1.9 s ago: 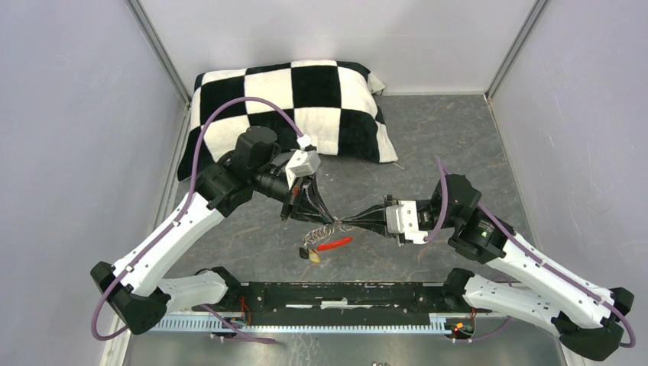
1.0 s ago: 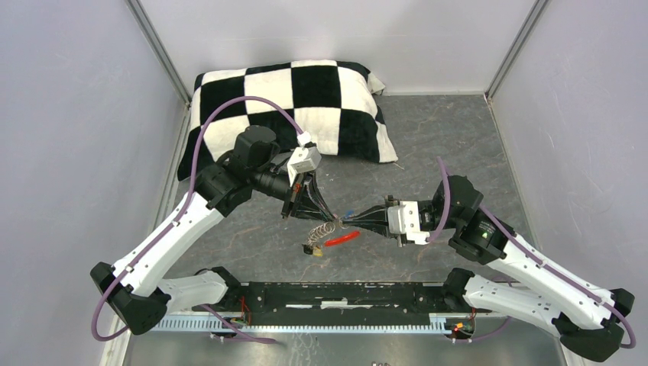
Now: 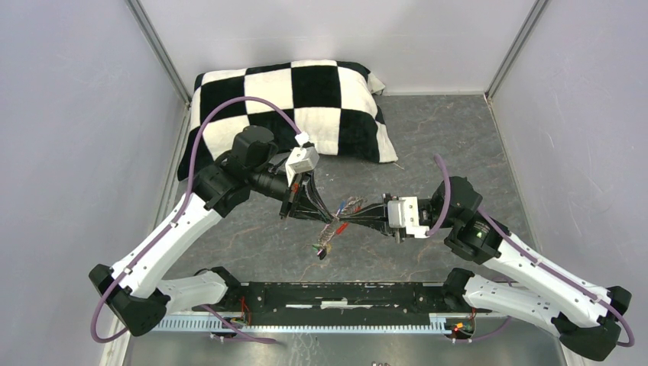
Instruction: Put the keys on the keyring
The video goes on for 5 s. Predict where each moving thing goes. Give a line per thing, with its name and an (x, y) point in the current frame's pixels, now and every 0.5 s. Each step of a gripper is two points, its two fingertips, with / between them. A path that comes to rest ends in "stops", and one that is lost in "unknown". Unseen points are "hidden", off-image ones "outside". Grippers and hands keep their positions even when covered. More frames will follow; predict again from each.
large metal keyring with red grip and tagged keys: (337, 222) (336, 222) (333, 222) (329, 221) (330, 222) (331, 221) (331, 219) (332, 220) (333, 219) (332, 227) (335, 237)
key with blue tag: (341, 208) (340, 211) (335, 212) (329, 212) (329, 211) (329, 211) (329, 211) (333, 208) (333, 210) hidden (331, 220)
robot's right gripper: (339, 219)/(339, 219) (335, 217)/(335, 217) (332, 214)/(332, 214) (327, 210)/(327, 210) (328, 215)/(328, 215) stops

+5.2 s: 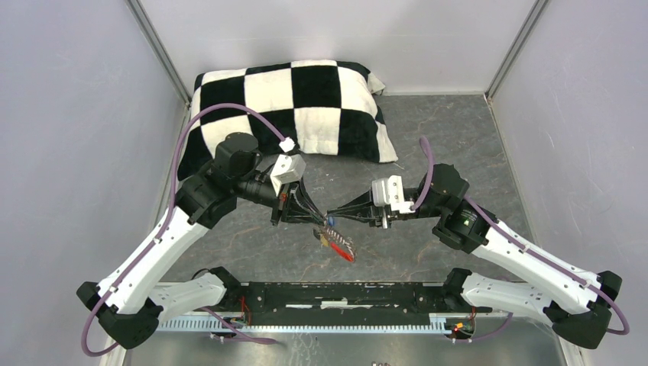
large metal keyring with red grip and tagged keys: (336, 241) (332, 225) (343, 219) (330, 228) stops
robot's left gripper: (326, 223)/(326, 223) (325, 223)/(325, 224) (324, 217)/(323, 220) (323, 212)/(323, 216) (323, 208)/(323, 212) (326, 207)/(326, 211) (322, 209)/(323, 212) (319, 201)/(320, 206) (319, 208)/(320, 220) (320, 203)/(321, 214) (322, 204)/(323, 214)

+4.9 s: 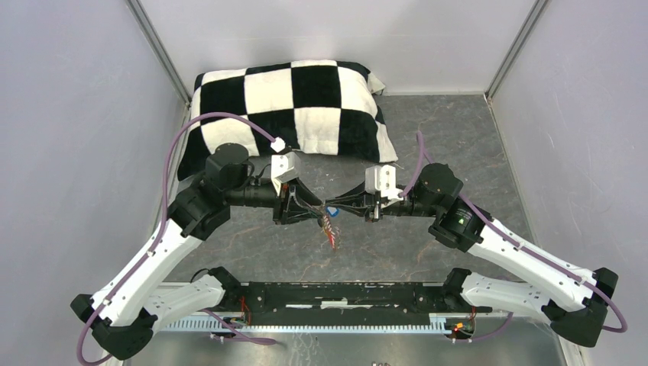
large metal keyring with red grip and tagged keys: (328, 227) (328, 228) (330, 227) (330, 226) (335, 226) (345, 242) (351, 242) (351, 242) (351, 242) (351, 241) (348, 237)
key with blue tag: (332, 210) (332, 210) (332, 209) (331, 206) (335, 207) (364, 223) (373, 222) (372, 222) stops
robot's right gripper: (326, 201)/(326, 201) (325, 201)/(325, 201) (325, 200)/(325, 200) (329, 194)/(329, 194) (332, 194)/(332, 194) (339, 195)/(339, 195) (344, 204)/(350, 192) (369, 244)/(388, 230) (367, 240)/(379, 233) (371, 239)/(373, 237) (366, 230)/(366, 230)

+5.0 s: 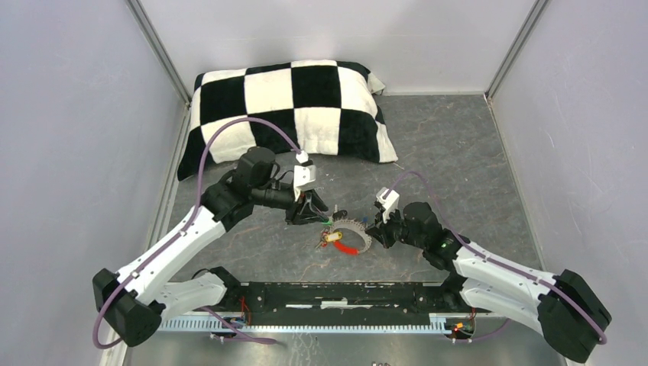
large metal keyring with red grip and tagged keys: (347, 237) (343, 232) (344, 234) (344, 237) (342, 239) (341, 239) (333, 239) (319, 255) (315, 260) stops
robot's left gripper: (328, 210)/(329, 219) (330, 217)/(328, 230) (329, 217)/(327, 232) (330, 207)/(328, 232) (333, 218)/(329, 239) (331, 235)/(331, 235) (323, 227)/(323, 227) (310, 242)/(310, 242) stops
robot's right gripper: (366, 230)/(366, 230) (355, 223)/(355, 223) (349, 223)/(349, 223) (347, 226)/(347, 226) (345, 226)/(345, 226) (344, 223)/(344, 223) (346, 226)/(353, 196) (344, 218)/(350, 189) (333, 251)/(329, 221) (322, 261)/(316, 237) (317, 263)/(312, 245)

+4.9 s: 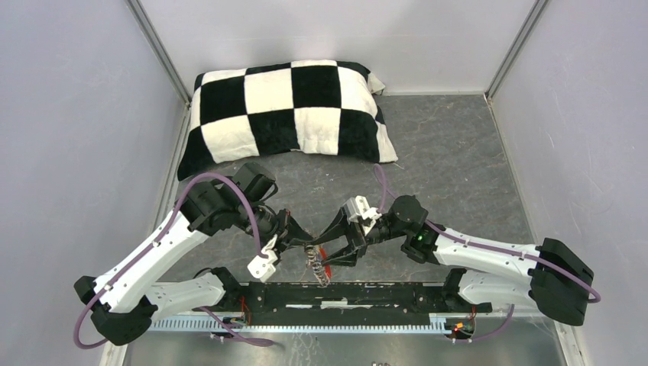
large metal keyring with red grip and tagged keys: (318, 263) (319, 262) (318, 263) (319, 262) (327, 253) (339, 244) (330, 243) (335, 243) stops
key with blue tag: hidden hidden (320, 246) (321, 244) (323, 237) (327, 231) stops
robot's left gripper: (311, 243)/(311, 243) (311, 243)/(311, 243) (309, 244)/(309, 244) (309, 244)/(309, 244) (313, 238)/(312, 240) (317, 232)/(310, 246) (323, 228)/(319, 244) (322, 235)/(320, 244) (322, 237)/(320, 245) stops
robot's right gripper: (318, 263)/(312, 245) (312, 258)/(310, 251) (317, 251)/(317, 251) (321, 247)/(321, 247) (322, 239)/(322, 239) (325, 234)/(325, 234) stops

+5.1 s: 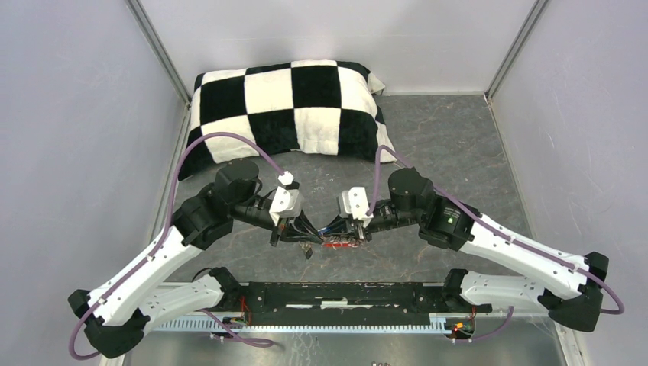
large metal keyring with red grip and tagged keys: (339, 241) (347, 243) (348, 232) (348, 222) (350, 213) (350, 202) (348, 195) (347, 195) (344, 198) (343, 206) (341, 211)
key with blue tag: (325, 231) (328, 237) (337, 239) (338, 233) (332, 225) (332, 216) (332, 208) (332, 203) (329, 206) (327, 203) (326, 200)
robot's left gripper: (324, 241)/(324, 241) (331, 245)/(331, 245) (335, 234)/(335, 234) (337, 226)/(337, 226) (336, 219)/(336, 219) (337, 205)/(337, 205) (336, 199)/(336, 199) (337, 198)/(337, 198) (334, 201)/(334, 201) (333, 204)/(333, 204) (330, 213)/(330, 213)
robot's right gripper: (322, 232)/(321, 231) (321, 228)/(322, 197) (323, 219)/(325, 194) (324, 212)/(327, 185) (340, 198)/(345, 173) (346, 199)/(354, 161) (335, 204)/(339, 164) (337, 210)/(338, 167) (340, 217)/(336, 174) (328, 217)/(325, 175) (321, 206)/(324, 165)

